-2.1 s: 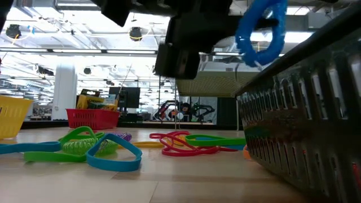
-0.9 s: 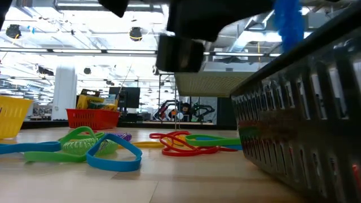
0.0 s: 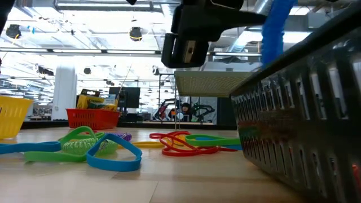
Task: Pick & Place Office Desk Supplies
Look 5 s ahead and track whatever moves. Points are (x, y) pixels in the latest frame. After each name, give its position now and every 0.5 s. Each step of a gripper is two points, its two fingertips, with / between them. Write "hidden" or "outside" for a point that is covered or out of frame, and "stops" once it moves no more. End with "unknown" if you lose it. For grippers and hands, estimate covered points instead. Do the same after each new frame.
blue spiral hair tie: (275, 30) (303, 1) (307, 0) hidden hidden hidden hidden hidden (335, 172) stops
robot's left gripper: (275, 18)/outside outside outside outside outside outside outside outside outside outside (77, 48)/(75, 25)
robot's right gripper: outside outside outside outside outside outside outside outside outside outside outside/(304, 1)

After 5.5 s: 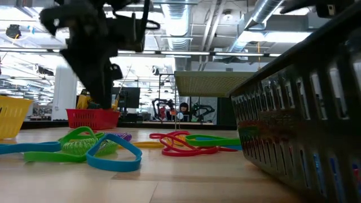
purple spiral hair tie: (114, 138) (114, 138) (116, 138) (118, 138) (117, 131) (166, 32) hidden (322, 6) (320, 11) (319, 16) hidden
robot's left gripper: (110, 110)/(105, 105) (128, 121)/(123, 118) (122, 136)/(116, 135) (125, 141)/(121, 141) (125, 138)/(124, 138) (173, 16)/(173, 15) outside outside outside outside outside
robot's right gripper: outside/(282, 6) outside outside outside outside outside outside outside stops

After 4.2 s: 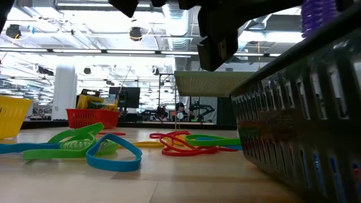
green spiral hair tie: (90, 147) (90, 147) (90, 147) (90, 147) (90, 147) (90, 147) (90, 147) (90, 147) (90, 147) (85, 147) (81, 148)
green rubber band: (66, 143) (66, 143) (66, 143) (66, 143) (66, 143) (66, 143) (66, 143) (64, 143) (62, 142) (60, 145) (58, 147)
robot's left gripper: outside outside outside outside (142, 43)/(127, 26) (124, 108)/(106, 107) (146, 114)/(126, 119) (124, 134)/(102, 139) (126, 139)/(107, 144) (124, 139)/(105, 144) (119, 140)/(98, 145)

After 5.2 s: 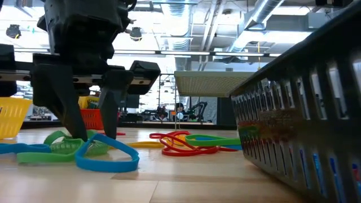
green spiral hair tie: (80, 148) (83, 148) (86, 148) (94, 146) (130, 127) (169, 81) hidden hidden hidden (299, 3) (316, 0)
blue rubber band: (107, 155) (108, 154) (109, 154) (115, 152) (148, 147) (184, 155) stops
green rubber band: (58, 148) (60, 148) (62, 148) (72, 147) (109, 140) (121, 144) stops
blue rubber band: (22, 149) (23, 149) (25, 148) (28, 147) (38, 146) (39, 149) stops
robot's left gripper: (118, 140)/(97, 144) (121, 139)/(101, 141) (121, 154)/(100, 157) (122, 155)/(116, 156) (155, 113)/(154, 113) (174, 51)/(174, 51) outside outside outside outside outside

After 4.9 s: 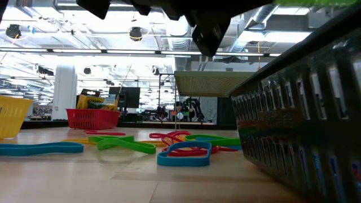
yellow spiral hair tie: (180, 140) (180, 140) (180, 140) (180, 140) (180, 140) (180, 140) (180, 140) (180, 140) (182, 140) (190, 131) (193, 76)
robot's left gripper: outside outside (165, 35)/(151, 17) (143, 48)/(141, 40) (148, 36)/(147, 27) (143, 25)/(142, 15) (141, 23)/(140, 13) (141, 23)/(139, 12) (139, 22)/(138, 11) stops
robot's right gripper: outside outside outside outside/(250, 14) (195, 59)/(213, 72) (198, 116)/(228, 121) (187, 138)/(219, 141) (189, 137)/(212, 140) (198, 154)/(205, 154) (203, 124)/(204, 124) (207, 66)/(207, 66)

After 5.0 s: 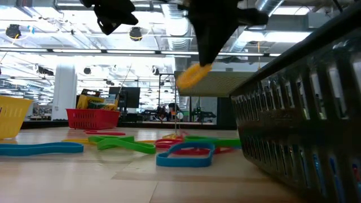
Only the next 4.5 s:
yellow spiral hair tie: (193, 76) (238, 30) (323, 18) (318, 33) hidden hidden hidden hidden hidden hidden
robot's left gripper: (138, 23)/(136, 12) (133, 29)/(131, 19) (132, 27)/(129, 17) (131, 26)/(128, 15) (131, 26)/(128, 15) (94, 54)/(88, 46) (120, 94)/(113, 91) (113, 123)/(107, 122) (107, 134)/(103, 134) (106, 136)/(103, 137)
robot's right gripper: (207, 66)/(207, 66) (242, 21)/(242, 21) outside (346, 17)/outside outside outside outside outside outside outside

